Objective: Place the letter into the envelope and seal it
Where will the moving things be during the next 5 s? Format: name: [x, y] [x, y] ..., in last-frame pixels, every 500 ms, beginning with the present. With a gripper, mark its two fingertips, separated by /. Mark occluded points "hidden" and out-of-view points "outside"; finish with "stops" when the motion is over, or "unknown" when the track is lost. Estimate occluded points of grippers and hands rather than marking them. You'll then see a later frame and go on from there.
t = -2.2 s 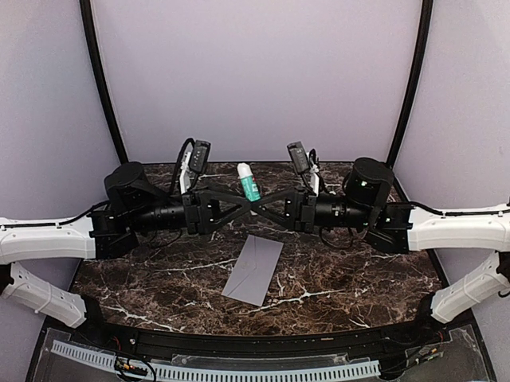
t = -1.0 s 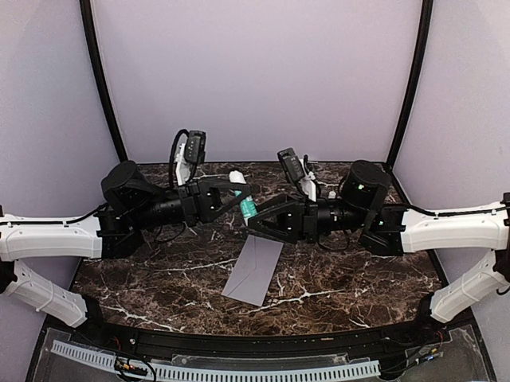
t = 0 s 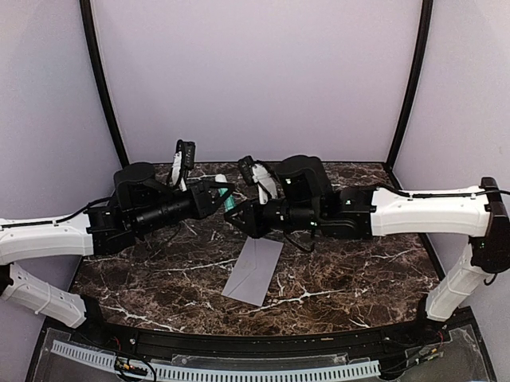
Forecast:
green and white glue stick: [226, 197] [225, 203] [223, 199] [218, 198] [215, 199] [216, 199] [219, 202] [222, 206] [223, 206] [222, 194] [222, 202]
robot's left gripper: [229, 189]/[234, 188] [233, 202]/[238, 200] [228, 188]/[229, 187] [224, 188]/[222, 188] [223, 188]/[220, 189] [223, 188]/[220, 190] [226, 193]/[229, 193] [223, 200]/[228, 198] [228, 208]/[232, 205] [225, 184]/[227, 183] [230, 190]/[227, 193]
robot's right gripper: [227, 214]/[233, 212] [227, 220]/[241, 215] [242, 226]/[249, 219] [226, 228]/[226, 221] [218, 225]/[218, 222] [217, 222]/[217, 219] [223, 218]/[228, 216] [224, 220]/[231, 217] [227, 226]/[241, 219] [256, 199]/[268, 189] [234, 234]/[231, 221]

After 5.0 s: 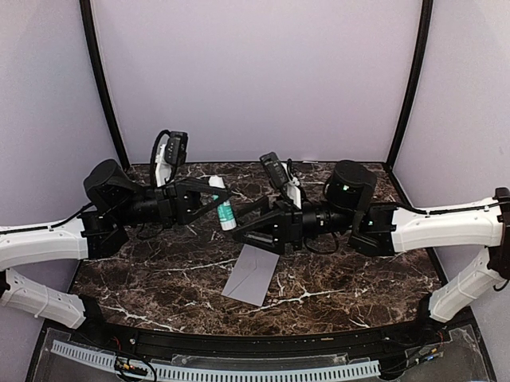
green and white glue stick: [222, 203] [220, 203] [220, 201] [218, 202] [217, 206] [216, 216] [214, 216] [212, 215] [210, 214] [209, 213] [215, 214]
robot's left gripper: [230, 191]/[227, 193] [229, 189]/[225, 192] [229, 191]/[225, 194] [225, 187]/[226, 188] [219, 200]/[223, 199] [218, 211]/[222, 208] [210, 195]/[210, 195] [219, 203]/[216, 205] [218, 202]/[214, 205] [216, 199]/[212, 202] [224, 203]/[223, 205]
robot's right gripper: [233, 234]/[230, 220] [226, 229]/[223, 222] [223, 225]/[222, 222] [221, 214]/[224, 211] [218, 220]/[224, 218] [219, 230]/[226, 226] [234, 212]/[246, 200] [228, 230]/[228, 222] [212, 239]/[210, 234] [210, 239]/[209, 236] [214, 235]/[216, 233]

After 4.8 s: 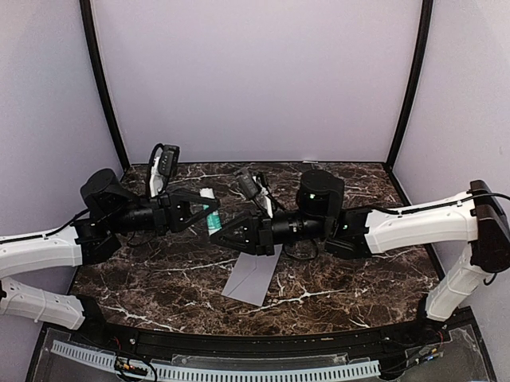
green and white glue stick: [211, 214] [221, 212] [227, 208] [233, 202] [222, 197] [222, 199] [222, 199] [221, 199] [220, 194] [221, 208] [215, 211]
robot's left gripper: [219, 203]/[217, 205] [227, 202]/[231, 204] [229, 198]/[235, 197] [234, 192]/[238, 191] [226, 185]/[227, 186] [229, 185]/[226, 188] [228, 185]/[226, 188] [229, 187]/[227, 190] [223, 183]/[227, 183] [225, 199]/[230, 199] [220, 201]/[221, 203]
robot's right gripper: [211, 238]/[212, 235] [221, 230]/[226, 228] [231, 222]/[237, 219] [229, 208]/[242, 200] [240, 208]/[244, 197] [233, 222]/[230, 212] [229, 226]/[227, 220] [228, 223]/[228, 219] [220, 211]/[224, 209] [215, 222]/[230, 216] [240, 212]/[250, 205]

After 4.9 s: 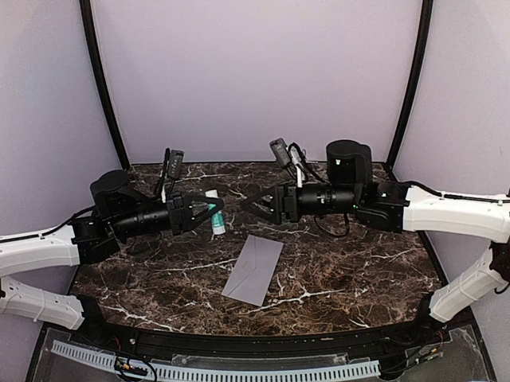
green and white glue stick: [215, 212] [212, 208] [213, 207] [212, 205] [212, 203] [213, 203] [214, 202] [212, 194] [209, 187] [207, 193] [207, 193]
robot's left gripper: [220, 201]/[222, 203] [217, 197]/[216, 199] [218, 193]/[218, 195] [218, 193]/[216, 195] [220, 199]/[218, 202] [224, 202]/[222, 204] [224, 202]/[222, 204] [219, 182]/[220, 183] [215, 187]/[218, 190] [212, 192]/[215, 196] [212, 193]/[215, 196]
robot's right gripper: [242, 206]/[253, 200] [236, 219]/[244, 208] [215, 233]/[219, 223] [211, 226]/[213, 222] [210, 222]/[212, 219] [211, 222]/[213, 219] [211, 222]/[214, 219] [236, 205]/[246, 194] [307, 184]/[330, 185] [331, 187]/[348, 187] [327, 196]/[343, 194]

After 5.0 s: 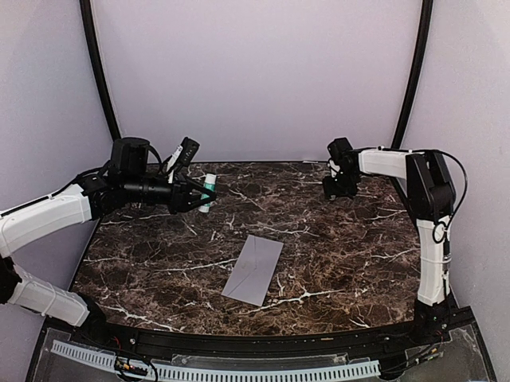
green and white glue stick: [207, 193] [208, 194] [208, 194] [208, 195] [217, 209] [228, 227] [230, 232] [230, 232] stops
small white glue cap: [331, 196] [331, 196] [331, 196] [331, 196] [314, 178] [274, 194] [256, 205] [248, 211] [243, 212] [242, 214] [241, 217]
robot's left gripper: [212, 193]/[215, 196] [212, 193]/[215, 197] [212, 194]/[215, 197] [213, 194]/[215, 198] [221, 205]/[221, 209] [237, 231]/[236, 236] [237, 233]/[236, 238] stops
robot's right gripper: [327, 196]/[343, 194] [326, 191]/[338, 190] [328, 195]/[336, 194] [330, 195]/[335, 194] [324, 166]/[329, 167] [269, 199]/[271, 199] [255, 202]/[256, 202] [248, 209]/[249, 210] [243, 210]/[244, 210] [242, 213]/[243, 213] [241, 215]/[242, 216]

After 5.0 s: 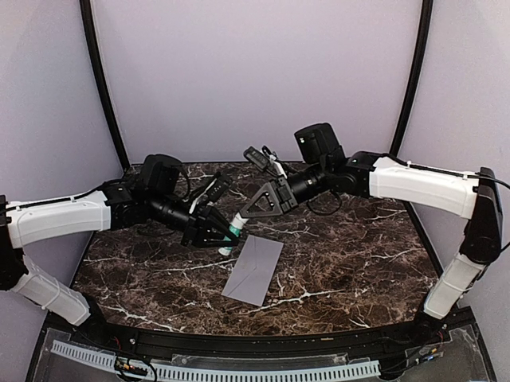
green and white glue stick: [232, 236] [233, 242] [231, 243] [226, 247] [224, 245] [222, 233] [221, 220] [219, 213] [219, 213] [218, 214] [218, 218]
small white glue cap: [241, 217] [241, 225] [239, 227] [234, 232] [230, 230] [228, 216] [225, 203] [222, 194] [222, 194] [219, 195] [218, 199]
robot's left gripper: [239, 237]/[238, 242] [240, 242]/[238, 247] [238, 242]/[237, 246] [235, 244]/[233, 248] [231, 248]/[229, 251] [228, 250]/[226, 253] [229, 227]/[228, 231] [227, 214]/[226, 219] stops
robot's right gripper: [241, 216]/[242, 216] [240, 221]/[241, 221] [237, 224]/[239, 223] [232, 229]/[234, 228] [227, 234]/[229, 233] [222, 239]/[224, 237] [225, 226]/[236, 220] [217, 208]/[229, 203] [216, 200]/[222, 198] [215, 202]/[219, 199] [214, 207]/[219, 204]

